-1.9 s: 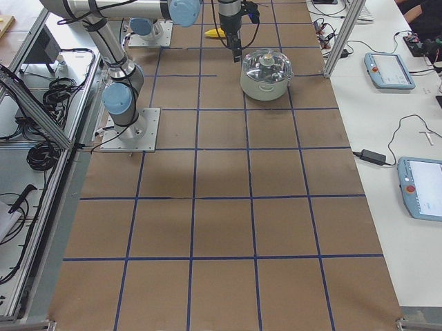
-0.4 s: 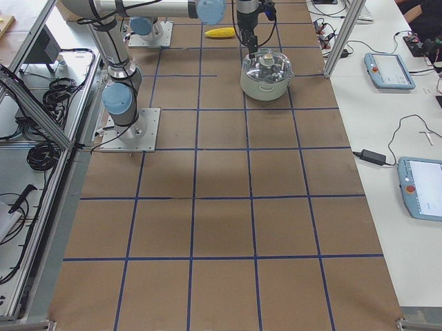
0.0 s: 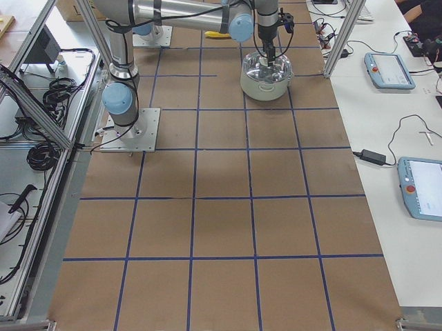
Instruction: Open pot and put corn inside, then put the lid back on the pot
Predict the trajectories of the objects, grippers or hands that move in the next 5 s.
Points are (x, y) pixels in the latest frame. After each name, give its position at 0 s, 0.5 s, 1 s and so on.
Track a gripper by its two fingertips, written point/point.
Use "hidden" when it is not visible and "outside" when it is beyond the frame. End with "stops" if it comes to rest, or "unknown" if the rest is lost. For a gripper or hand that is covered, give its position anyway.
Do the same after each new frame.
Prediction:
glass pot lid: (267, 66) (267, 66) (267, 66) (267, 66) (267, 66) (267, 66) (267, 66) (267, 66) (267, 66) (268, 64) (270, 57)
robot's left gripper: outside outside outside outside outside outside outside outside outside outside outside/(232, 4)
robot's right gripper: (265, 52)/(269, 65) (277, 51)/(279, 64) (273, 50)/(275, 62) (270, 51)/(272, 63) (270, 55)/(272, 66) (269, 54)/(271, 65) (269, 54)/(271, 64) (269, 55)/(271, 64) (269, 57)/(270, 63) (270, 55)/(272, 61) (274, 47)/(275, 53)

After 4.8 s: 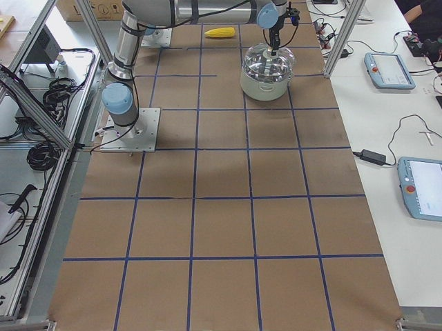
glass pot lid: (269, 59) (270, 52) (263, 46) (251, 39) (238, 41) (222, 51) (220, 58) (221, 63) (221, 64) (222, 65) (229, 66)
yellow corn cob: (220, 32) (220, 32) (220, 32) (220, 32) (228, 31) (245, 27) (257, 34) (268, 43) (269, 52) (268, 61) (267, 68)
robot's left gripper: outside (230, 11)/(230, 19) (227, 26)/(227, 34) (226, 31)/(225, 36) (232, 29)/(232, 33) (250, 24)/(250, 28) (266, 30)/(267, 33) (276, 43)/(276, 45) (277, 53)/(277, 55) (276, 55)/(277, 61) (276, 43)/(278, 53)
robot's right gripper: (272, 50)/(274, 56) (275, 43)/(278, 49) (267, 37)/(270, 44) (251, 26)/(254, 33) (240, 28)/(243, 35) (226, 40)/(227, 48) (220, 50)/(221, 57) (224, 53)/(224, 60) (224, 53)/(225, 60) stops

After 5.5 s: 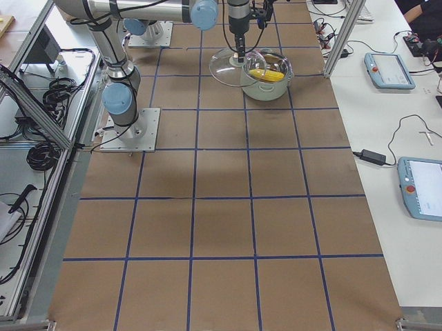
glass pot lid: (238, 67) (254, 68) (259, 67) (264, 67) (268, 66) stops
robot's left gripper: (266, 19)/(268, 28) outside/(240, 4) outside outside stops
robot's right gripper: (240, 55)/(241, 62) (256, 57)/(257, 64) (266, 55)/(267, 62) (270, 55)/(271, 61) (271, 56)/(273, 62) (272, 55)/(273, 61) (271, 55)/(272, 61) (270, 55)/(271, 61) (269, 56)/(271, 62) (269, 54)/(271, 62) (271, 51)/(273, 62)

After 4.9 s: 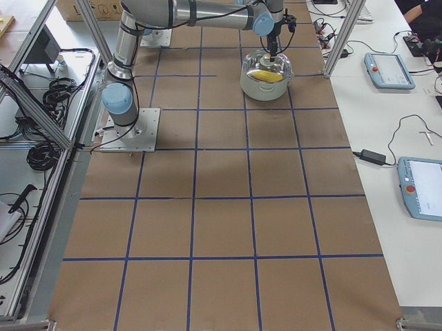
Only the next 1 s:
robot's right gripper: (270, 51)/(272, 62) (273, 50)/(273, 62) (253, 44)/(252, 57)

